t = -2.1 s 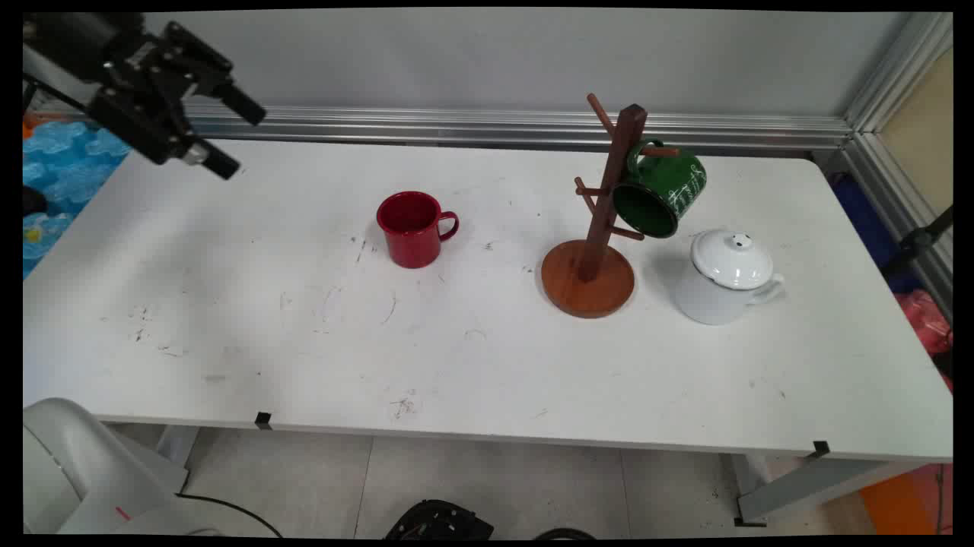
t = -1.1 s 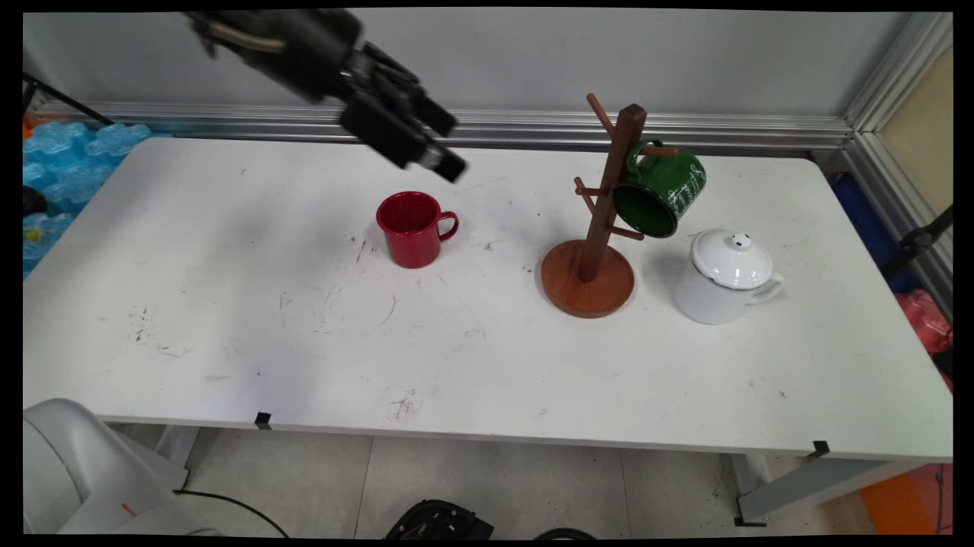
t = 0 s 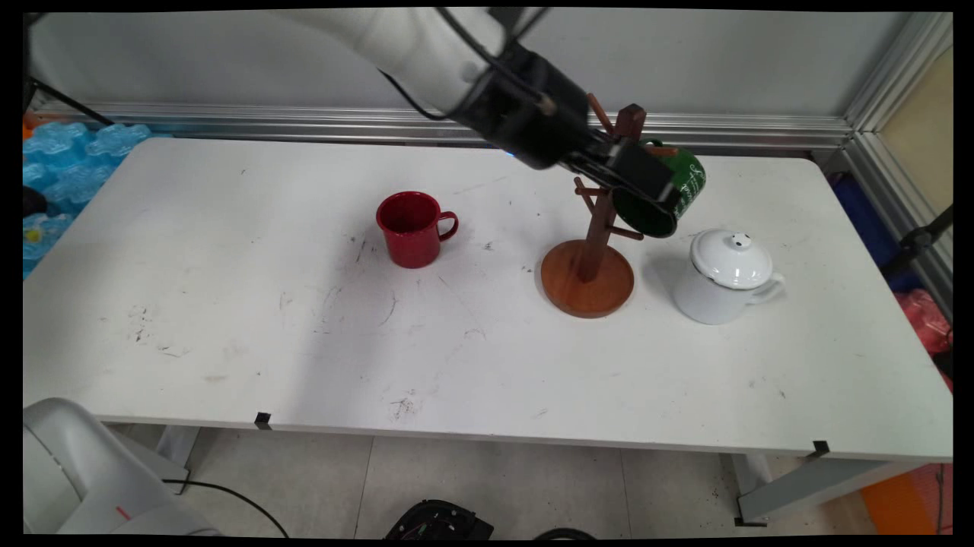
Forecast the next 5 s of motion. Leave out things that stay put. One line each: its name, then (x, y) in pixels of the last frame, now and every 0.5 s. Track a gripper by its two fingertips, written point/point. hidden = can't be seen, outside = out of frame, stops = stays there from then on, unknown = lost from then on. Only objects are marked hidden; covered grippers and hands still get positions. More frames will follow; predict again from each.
green mug: (660, 190) (660, 190) (660, 190) (655, 198) (655, 197) (666, 201) (662, 192) (653, 188) (642, 189) (640, 187) (656, 188)
black robot gripper: (671, 202)/(639, 185) (713, 221)/(658, 197) (737, 232)/(662, 207) (737, 224)/(658, 209) (725, 217)/(660, 208) (698, 215)/(676, 211) (685, 207)/(665, 201) (674, 198)/(655, 194) (662, 202)/(643, 195) (658, 202)/(640, 193) (675, 203)/(656, 193)

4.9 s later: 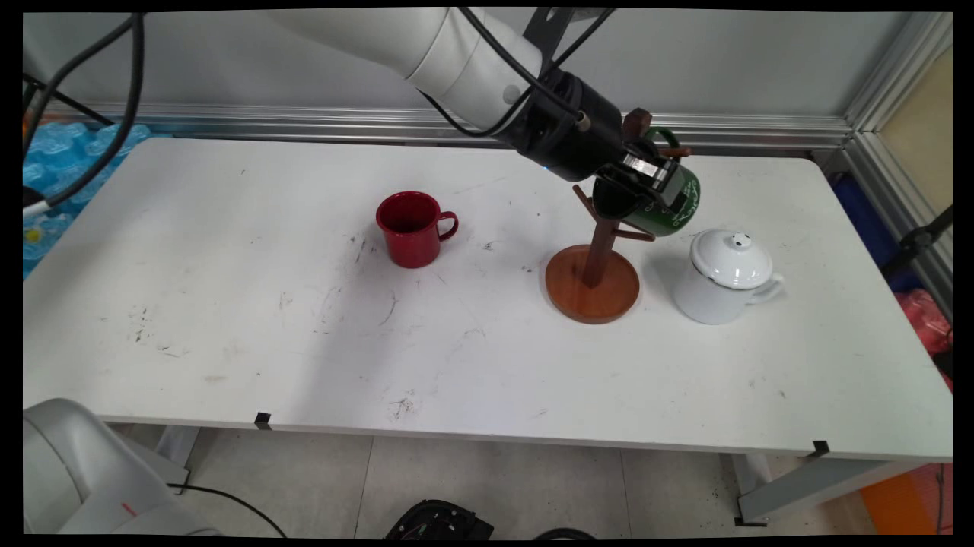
green mug: (648, 188) (674, 187) (668, 196) (634, 200) (543, 189) (449, 186) (405, 194) (400, 218) (401, 252) (406, 271) (411, 291)
black robot gripper: (667, 202)/(648, 193) (695, 208)/(675, 195) (690, 223)/(671, 207) (657, 231)/(640, 213) (547, 221)/(540, 204) (439, 218)/(439, 200) (391, 226)/(394, 211) (387, 250)/(390, 235) (387, 280)/(390, 267) (392, 297)/(395, 283) (396, 313)/(400, 299)

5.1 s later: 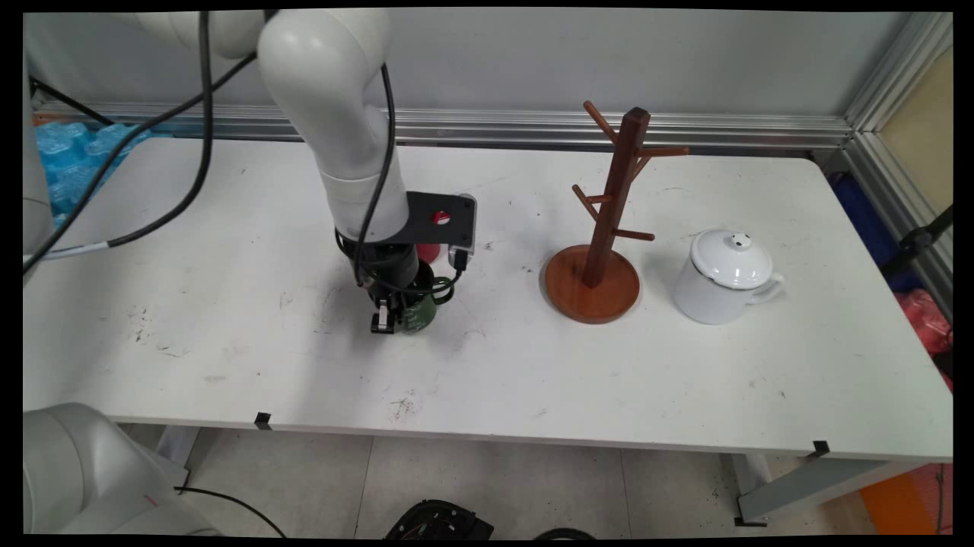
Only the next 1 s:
black robot gripper: (397, 318)/(402, 304) (404, 323)/(407, 308) (406, 339)/(416, 299)

